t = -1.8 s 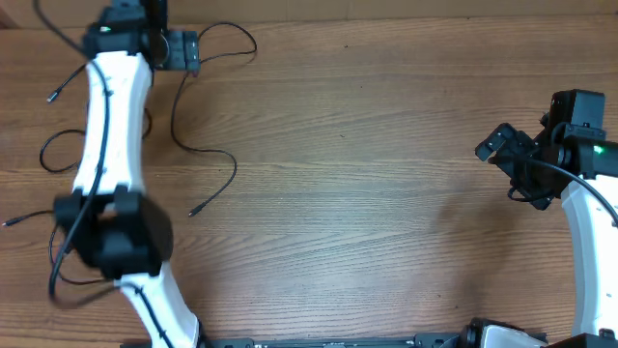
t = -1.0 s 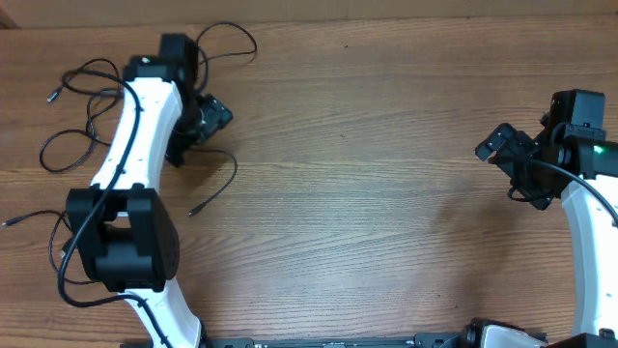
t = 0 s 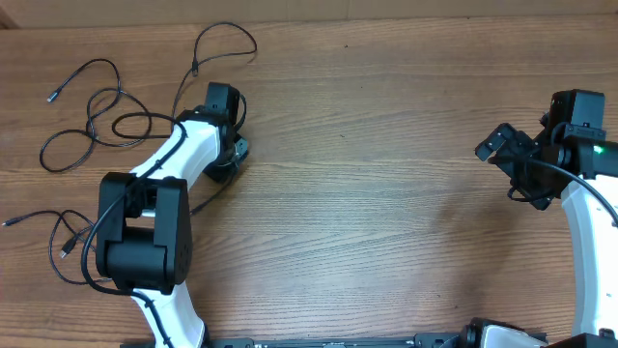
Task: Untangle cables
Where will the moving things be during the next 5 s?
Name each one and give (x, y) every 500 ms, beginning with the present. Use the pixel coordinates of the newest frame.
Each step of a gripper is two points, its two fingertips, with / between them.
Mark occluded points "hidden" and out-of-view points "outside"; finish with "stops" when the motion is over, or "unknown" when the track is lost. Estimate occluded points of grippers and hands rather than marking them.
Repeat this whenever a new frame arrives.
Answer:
thin black cable: (210, 112) (214, 77) (213, 58) (211, 48) stops
looped black cable with silver plug: (95, 117) (95, 117) (95, 117) (95, 117) (95, 117) (95, 117) (95, 117) (82, 111) (75, 108) stops
robot's left gripper: (221, 168)/(230, 155) (222, 95)/(223, 95) (182, 20)/(183, 19) (184, 64)/(196, 53) (156, 44)/(197, 19) (155, 103)/(199, 79) (173, 139)/(174, 139) (120, 138)/(120, 138) (104, 111)/(108, 106) (69, 113)/(97, 85) (111, 212)/(158, 180)

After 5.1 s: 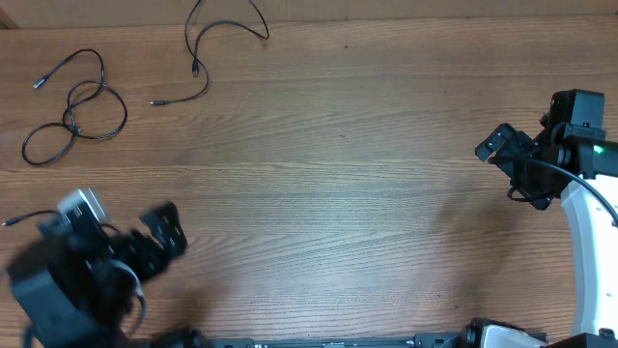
robot's left gripper: (128, 234)/(174, 206) (169, 282)/(206, 251) (182, 260)/(227, 249) (186, 240)/(232, 242) (185, 206)/(231, 210) (166, 204)/(214, 200) (169, 204)/(220, 204) stops
robot's right gripper: (480, 152)/(519, 185) (480, 152)/(519, 185) (480, 152)/(519, 185) (480, 152)/(519, 185) (480, 152)/(519, 185) (480, 152)/(519, 185) (480, 152)/(519, 185) (480, 152)/(519, 185) (480, 152)/(519, 185) (479, 150)/(519, 182) (459, 176)/(503, 195)

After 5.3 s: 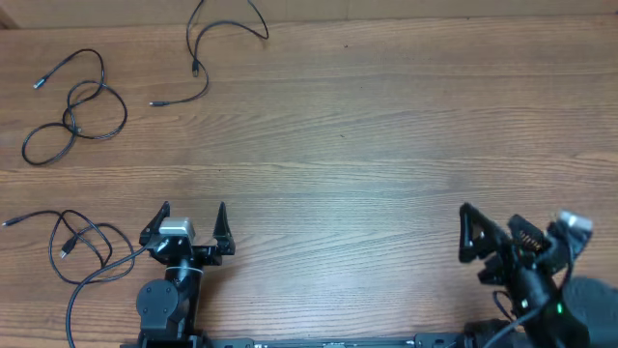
robot's right gripper: (466, 208)/(511, 217) (462, 193)/(504, 199) (460, 192)/(501, 197) (456, 191)/(495, 197) (457, 190)/(496, 197) (455, 190)/(497, 196) (443, 196)/(496, 191) (443, 196)/(496, 191) (443, 196)/(496, 191) (448, 195)/(502, 192) (452, 194)/(507, 193)

